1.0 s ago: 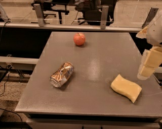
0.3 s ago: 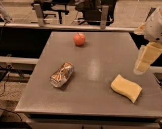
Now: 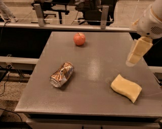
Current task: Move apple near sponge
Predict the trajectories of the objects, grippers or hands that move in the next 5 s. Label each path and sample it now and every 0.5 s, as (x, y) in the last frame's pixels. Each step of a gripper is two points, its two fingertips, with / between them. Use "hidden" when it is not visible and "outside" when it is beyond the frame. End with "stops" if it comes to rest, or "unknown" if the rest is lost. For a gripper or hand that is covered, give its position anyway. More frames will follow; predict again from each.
red apple: (79, 39) (79, 39) (79, 39) (79, 39) (79, 39) (79, 39) (79, 39) (79, 39) (79, 39) (82, 39) (85, 38)
robot gripper: (130, 64)/(130, 28) (118, 55)/(123, 23) (105, 48)/(111, 23) (94, 44)/(100, 25) (88, 43)/(94, 27) (83, 43)/(89, 28) (79, 44)/(84, 30) (76, 45)/(80, 33) (76, 43)/(78, 36) (79, 43)/(81, 35) (83, 43)/(84, 35)

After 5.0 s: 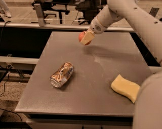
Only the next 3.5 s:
red apple: (85, 38) (92, 43) (100, 49) (105, 55) (108, 63) (109, 67) (111, 69) (111, 70)
robot gripper: (83, 43)/(84, 35) (89, 49)/(91, 40) (96, 54)/(98, 44) (102, 61)/(103, 50) (104, 70)/(105, 58) (105, 74)/(106, 62) (106, 77)/(108, 64) (107, 77)/(108, 65)

